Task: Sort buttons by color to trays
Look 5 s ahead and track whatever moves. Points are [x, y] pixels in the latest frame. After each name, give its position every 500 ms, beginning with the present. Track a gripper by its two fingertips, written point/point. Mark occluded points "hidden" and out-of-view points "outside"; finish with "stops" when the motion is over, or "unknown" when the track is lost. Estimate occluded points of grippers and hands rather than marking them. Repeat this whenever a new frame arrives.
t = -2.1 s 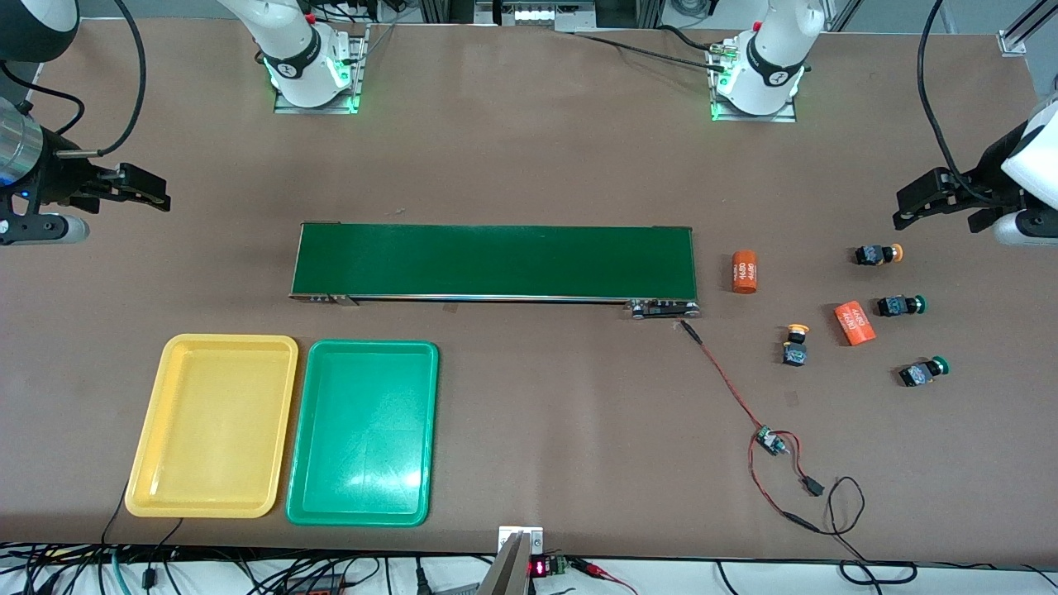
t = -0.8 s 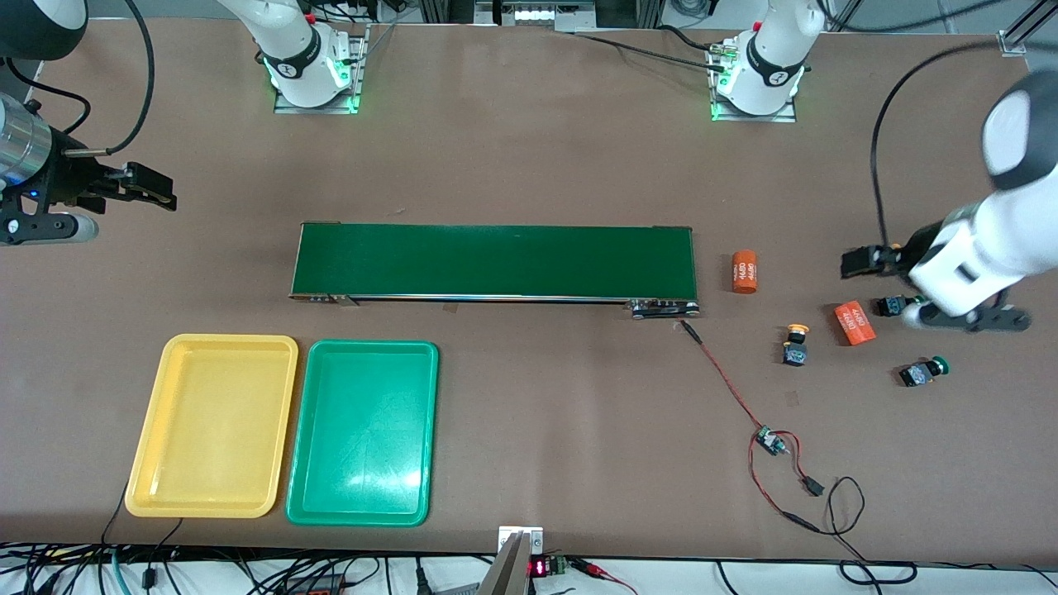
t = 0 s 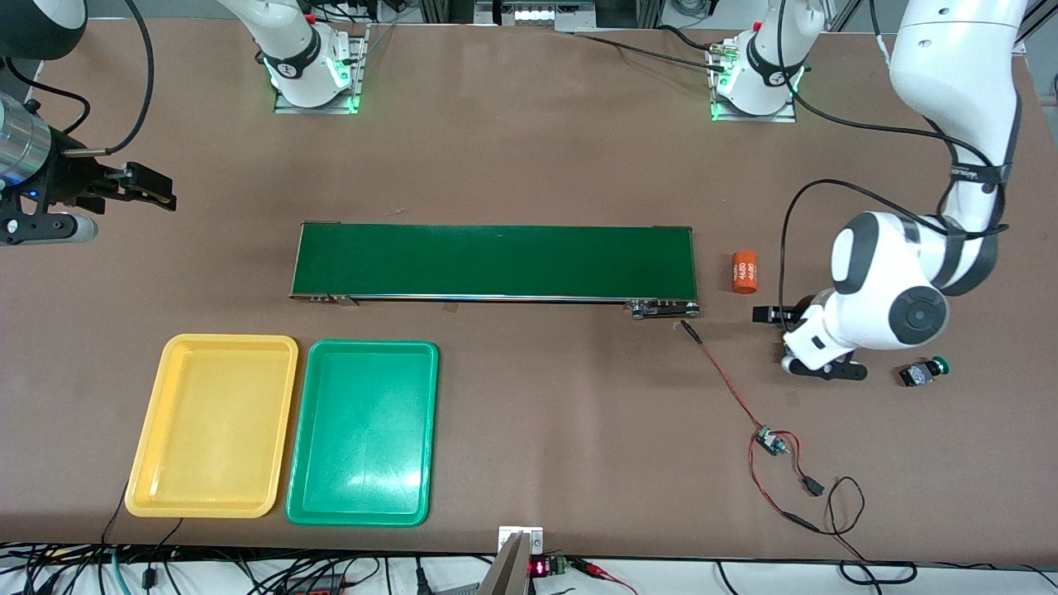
yellow-capped push button: hidden [795, 344] [795, 344] [795, 344] [795, 344] [795, 344] [795, 344] [797, 342] [805, 333] [801, 310] [751, 283]
robot's left gripper: [759, 316]/[805, 320] [746, 288]/[790, 293] [747, 283]/[791, 288] [766, 324]/[812, 327] [773, 348]/[817, 350] [771, 344]/[812, 348] [772, 344]/[807, 349] [778, 345]/[796, 348] [797, 333]/[816, 336] [789, 315]/[808, 318] [739, 281]/[759, 283]

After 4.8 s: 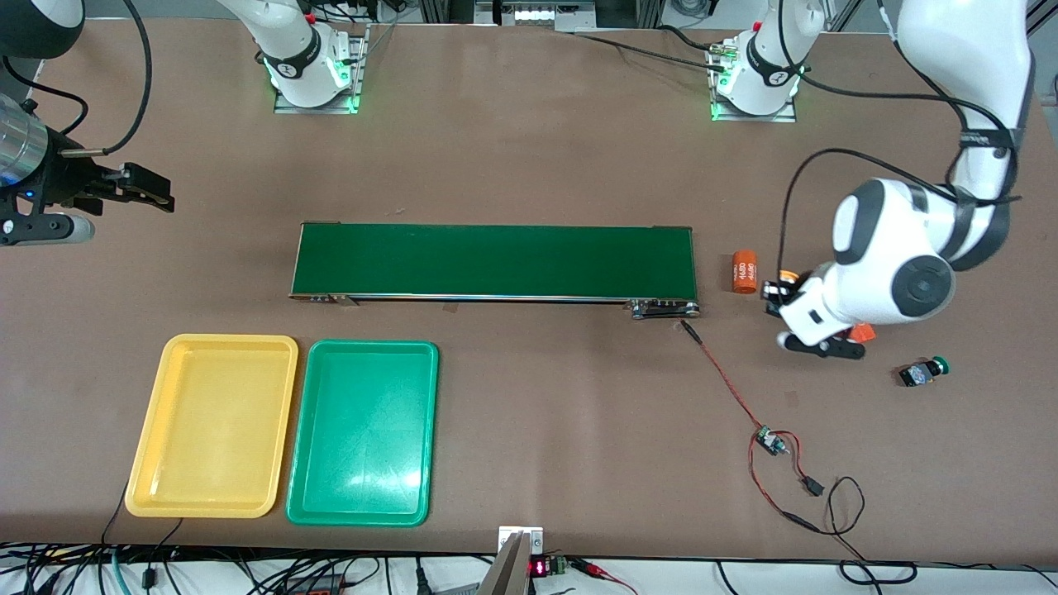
yellow-capped push button: [782, 293] [701, 268] [685, 264] [674, 262] [666, 261] [658, 261] [647, 261] [639, 261] [629, 261] [618, 261] [607, 261]
robot's left gripper: [765, 294]/[785, 296] [689, 272]/[708, 274] [672, 267]/[690, 267] [663, 266]/[681, 266] [655, 268]/[696, 269] [786, 299]/[829, 296] [860, 299]/[902, 311] [874, 276]/[906, 310] [902, 276]/[925, 318] [901, 278]/[920, 318] [889, 281]/[905, 320]
robot's right gripper: [103, 209]/[169, 207] [104, 210]/[170, 208] [103, 210]/[168, 208] [103, 211]/[168, 209] [103, 211]/[168, 209] [106, 212]/[171, 209] [107, 212]/[172, 209] [114, 211]/[178, 208] [138, 175]/[198, 172] [182, 156]/[234, 156] [227, 165]/[281, 168]

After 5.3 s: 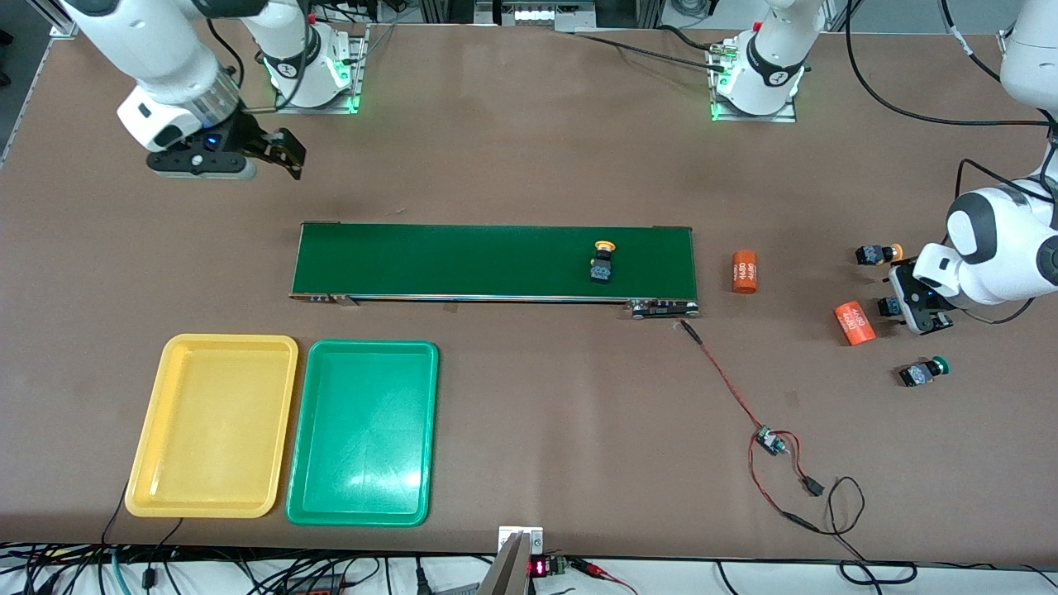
yellow-capped push button: [602, 261] [592, 261] [582, 261] [572, 261] [563, 261] [553, 261] [543, 261] [534, 261] [525, 261] [516, 261] [507, 259]
green-capped push button: [901, 306] [902, 306] [907, 301] [872, 285] hidden hidden hidden hidden [658, 264] stops
robot's left gripper: [887, 282]/[903, 321] [889, 295]/[899, 317] [900, 301]/[909, 319] [865, 280]/[877, 297] [782, 263]/[798, 276] [692, 241]/[711, 249] [666, 249]/[685, 252] [655, 264]/[673, 267] [654, 267]/[672, 270] [646, 267]/[684, 272] [696, 280]/[742, 283]
robot's right gripper: [240, 174]/[294, 175] [296, 206]/[347, 207] [321, 224]/[371, 224] [320, 227]/[371, 227] [320, 228]/[371, 228] [316, 230]/[367, 230] [329, 232]/[380, 232] [365, 236]/[415, 236] [400, 240]/[448, 239] [426, 257]/[474, 259] [433, 261]/[480, 265]

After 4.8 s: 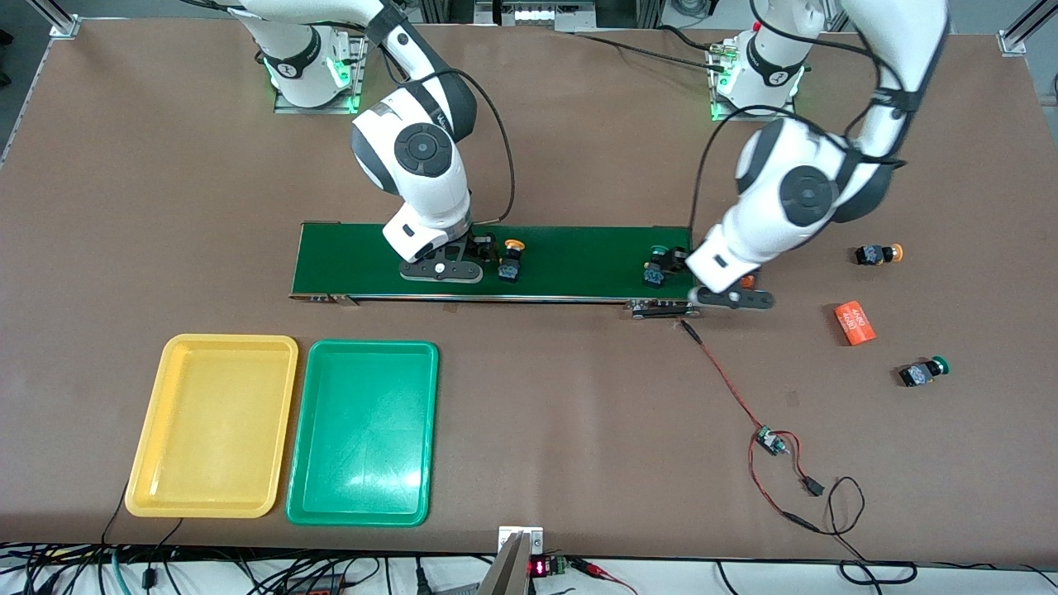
yellow-capped push button: [511, 259] [501, 259] [491, 259] [486, 259] [484, 259] hidden hidden hidden [183, 312] [179, 353] [183, 375]
green-capped push button: [655, 264] [645, 264] [636, 264] [628, 264] [619, 264] [609, 264] [599, 264] [590, 264] [581, 264] [572, 264] [561, 264]
orange cylinder: [746, 271] [746, 271] [746, 271] [746, 271] [746, 271] hidden hidden hidden [678, 245] [667, 253] [658, 255]
robot's left gripper: [666, 272]/[712, 276] [740, 286]/[786, 289] [736, 271]/[780, 274] [728, 271]/[769, 275] [725, 271]/[761, 274] [730, 270]/[751, 272] [727, 263]/[749, 272] [707, 247]/[722, 265] [672, 235]/[681, 257] [665, 245]/[670, 267] [657, 242]/[661, 263]
robot's right gripper: [433, 261]/[480, 264] [437, 264]/[484, 268] [437, 264]/[484, 270] [441, 264]/[486, 271] [447, 270]/[485, 276] [453, 275]/[473, 278] [449, 280]/[469, 284] [364, 300]/[387, 301] [182, 332]/[206, 329] [163, 380]/[186, 376] [172, 397]/[194, 393]

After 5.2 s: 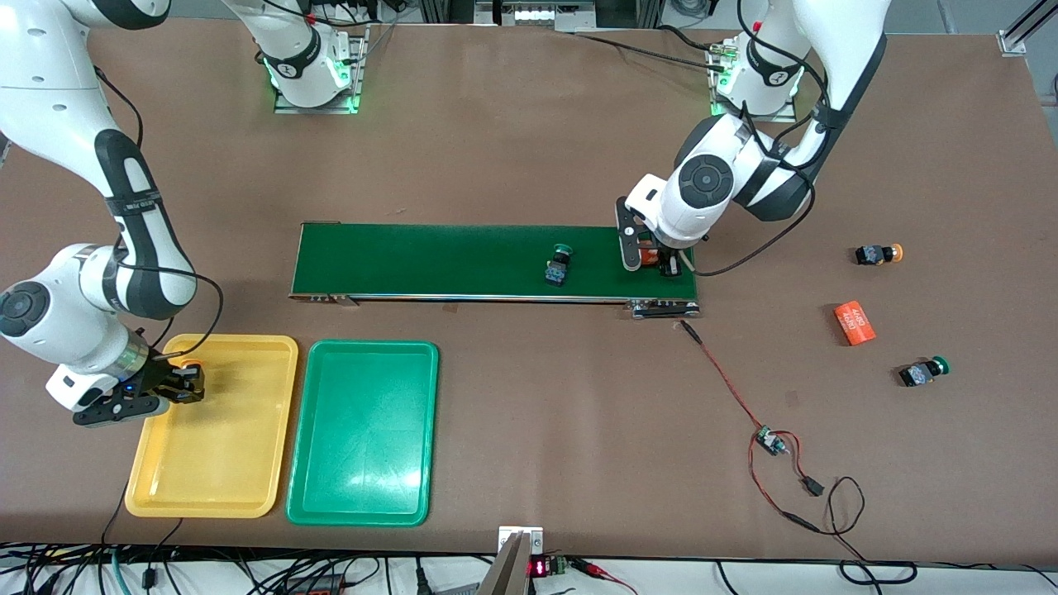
green-capped push button: [557, 264] [548, 264] [540, 264] [531, 264] [520, 264] [511, 264] [502, 264] [493, 264] [482, 264] [472, 264] [462, 264]
orange cylinder: [655, 255] [647, 253] [635, 253] [625, 253] [616, 253] [607, 253] [598, 253] [587, 253] [577, 253] [568, 253] [558, 253]
robot's left gripper: [655, 240]/[659, 264] [655, 234]/[663, 277] [730, 268]/[753, 311] [833, 284]/[870, 317] [849, 291]/[895, 300] [867, 269]/[908, 287] [878, 237]/[902, 275] [877, 236]/[886, 278] [886, 235]/[892, 276] [875, 228]/[878, 269] [871, 235]/[873, 269]
robot's right gripper: [178, 398]/[199, 394] [181, 403]/[205, 399] [174, 403]/[212, 396] [173, 389]/[213, 383] [163, 352]/[211, 349] [134, 311]/[189, 309] [116, 242]/[177, 244] [108, 193]/[172, 195] [158, 247]/[215, 247] [217, 257]/[269, 263] [242, 258]/[292, 268]

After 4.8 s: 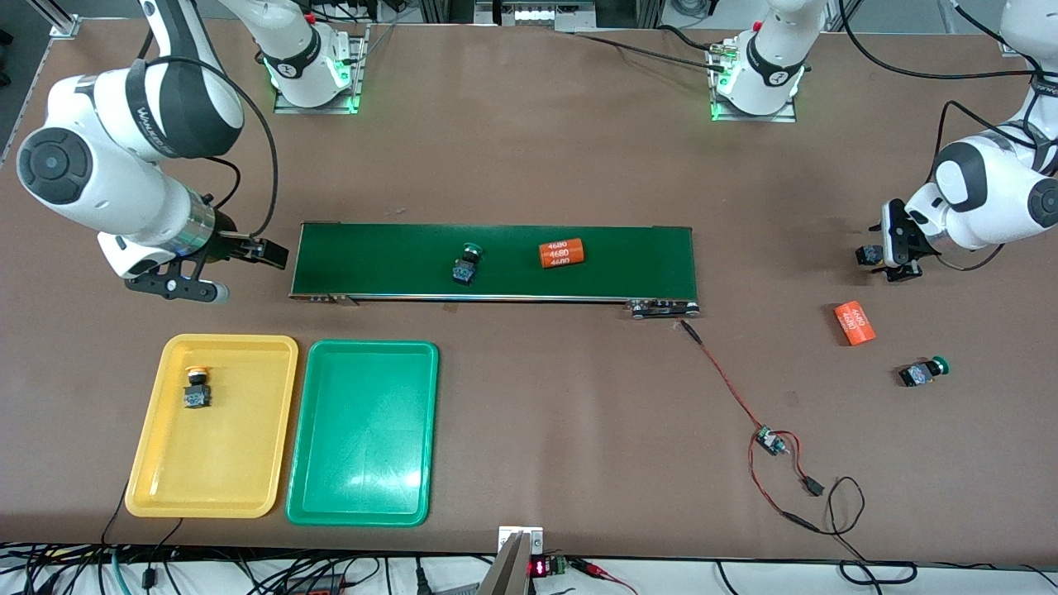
green-capped push button: [466, 264] [455, 263] [445, 263] [434, 263] [423, 263] [414, 263] [403, 263] [392, 263] [381, 263] [371, 263] [362, 263]
orange cylinder: [562, 253] [551, 253] [540, 253] [530, 253] [519, 253] [508, 253] [497, 254] [486, 255] [476, 255] [466, 255] [456, 255]
yellow-capped push button: [878, 255] [879, 253] [874, 266] [837, 280] [771, 280] [700, 265] [673, 263] [651, 261] [646, 261] [635, 261] [625, 261]
robot's left gripper: [873, 232]/[876, 271] [871, 245]/[872, 264] [877, 265]/[879, 283] [833, 274]/[838, 294] [753, 281]/[762, 299] [687, 263]/[702, 277] [654, 260]/[672, 267] [641, 265]/[660, 270] [650, 265]/[691, 278] [766, 285]/[809, 301] [828, 299]/[868, 306]
robot's right gripper: [230, 256]/[281, 264] [264, 262]/[312, 274] [293, 264]/[340, 277] [322, 257]/[368, 268] [331, 246]/[378, 252] [299, 238]/[348, 238] [300, 233]/[346, 238] [312, 232]/[356, 240] [329, 241]/[373, 246] [334, 250]/[378, 255] [334, 260]/[378, 264]

